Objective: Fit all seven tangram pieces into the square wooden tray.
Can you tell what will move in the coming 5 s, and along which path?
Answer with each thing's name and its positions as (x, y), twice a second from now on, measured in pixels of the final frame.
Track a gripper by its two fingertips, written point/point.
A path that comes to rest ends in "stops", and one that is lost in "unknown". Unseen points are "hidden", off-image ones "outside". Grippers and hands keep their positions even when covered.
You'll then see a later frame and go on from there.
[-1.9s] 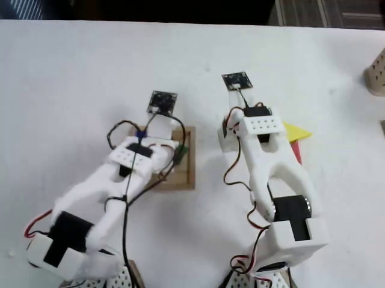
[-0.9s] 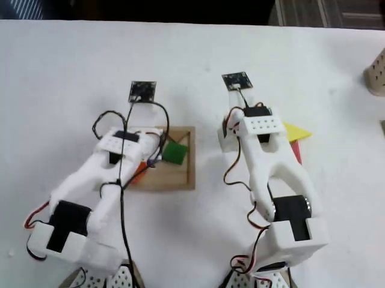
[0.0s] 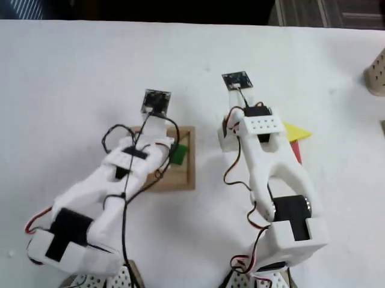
green square piece: (174, 153) (174, 153) (174, 153) (174, 153) hidden hidden hidden (163, 144) stops
left gripper: (150, 146)/(156, 148) (150, 146)/(156, 148) (162, 158)/(168, 161) (168, 162)/(173, 165) (165, 156)/(171, 159) (161, 153)/(166, 156) (155, 154)/(161, 157) (149, 155)/(155, 157) (149, 152)/(155, 154) (137, 161)/(143, 163) (114, 154)/(120, 155)
right gripper: (238, 140)/(245, 139) (238, 140)/(245, 139) (238, 140)/(245, 139) (238, 140)/(245, 139) (238, 140)/(245, 139) (238, 140)/(245, 139) (238, 140)/(245, 139) (238, 140)/(245, 139) (238, 140)/(245, 139) (238, 140)/(245, 139) (244, 145)/(251, 145)

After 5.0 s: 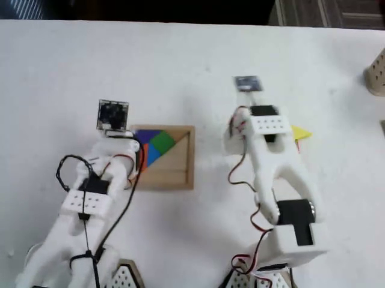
large red triangle piece: (288, 163) (288, 163) (286, 162) (275, 157) (267, 150) (261, 148) (257, 155) (253, 160) hidden (253, 160) (252, 161)
left gripper: (114, 154)/(120, 155) (105, 146)/(111, 146) stops
right gripper: (244, 145)/(251, 145) (290, 151)/(296, 152) (311, 168)/(317, 171) (295, 161)/(301, 163) (284, 149)/(290, 150) (277, 143)/(283, 144) (276, 153)/(283, 153) (269, 161)/(275, 161) (253, 161)/(260, 160) (235, 161)/(256, 158) (236, 159)/(260, 158)

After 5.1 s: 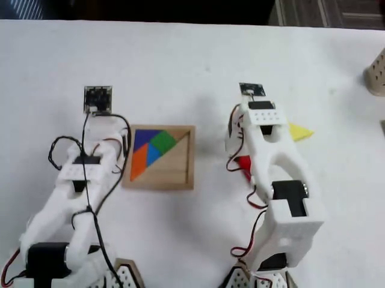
large red triangle piece: (251, 161) (250, 161) (250, 160) (252, 160) (253, 160) (254, 159) (253, 157) (253, 155) (254, 152) (263, 147) (263, 147)
right gripper: (236, 158)/(260, 158) (233, 160)/(260, 163) (234, 157)/(260, 160) (236, 156)/(262, 159) (237, 156)/(264, 158) (238, 155)/(265, 157) (237, 154)/(264, 156) (237, 154)/(264, 156) (239, 153)/(266, 155) (266, 149)/(290, 155) (248, 140)/(274, 149)

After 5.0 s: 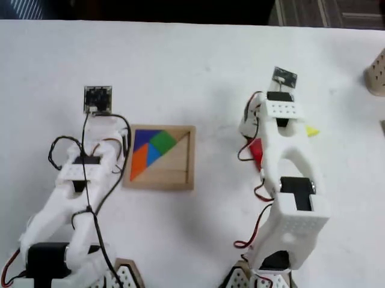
large red triangle piece: (263, 147) (262, 144) (262, 142) (266, 138) (267, 138) (268, 139) (273, 141) (271, 138) (273, 130) (276, 121) (279, 113)
right gripper: (248, 140)/(274, 149) (245, 139)/(272, 147) (244, 137)/(272, 144) (246, 136)/(273, 140) (246, 137)/(274, 139) (247, 138)/(274, 139) (252, 144)/(279, 145) (252, 133)/(278, 143) (255, 125)/(280, 137) (260, 119)/(282, 129) (265, 113)/(285, 122)

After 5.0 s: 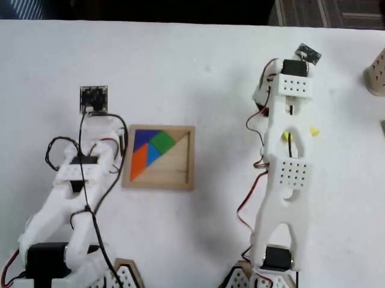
large red triangle piece: (279, 113) (278, 107) (276, 103) (272, 102) (262, 96) (259, 98) (253, 110) (247, 121) (242, 140) (238, 163) (236, 168)
right gripper: (265, 113)/(285, 122) (267, 103)/(288, 115) (276, 95)/(290, 108) (269, 90)/(285, 105) (267, 87)/(284, 99) (265, 81)/(284, 90) (258, 94)/(277, 99) (252, 106)/(269, 108) (246, 124)/(263, 124) (241, 145)/(257, 144) (234, 158)/(252, 155)

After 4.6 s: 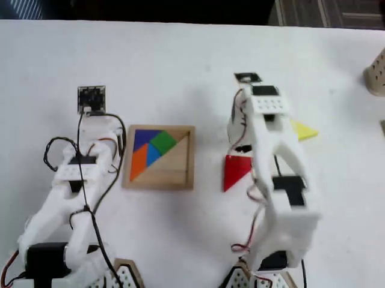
large red triangle piece: (237, 168) (235, 167) (234, 167) (232, 164) (230, 160) (228, 156) (229, 153) (230, 151) (242, 208) (249, 238) (250, 242)
right gripper: (239, 149)/(256, 148) (233, 161)/(251, 156) (226, 172)/(245, 165) (225, 174)/(240, 162) (229, 170)/(236, 152) (231, 166)/(233, 144) (227, 161)/(235, 143) (223, 156)/(238, 143) (217, 152)/(230, 142) (210, 160)/(222, 150) (241, 217)/(250, 204)

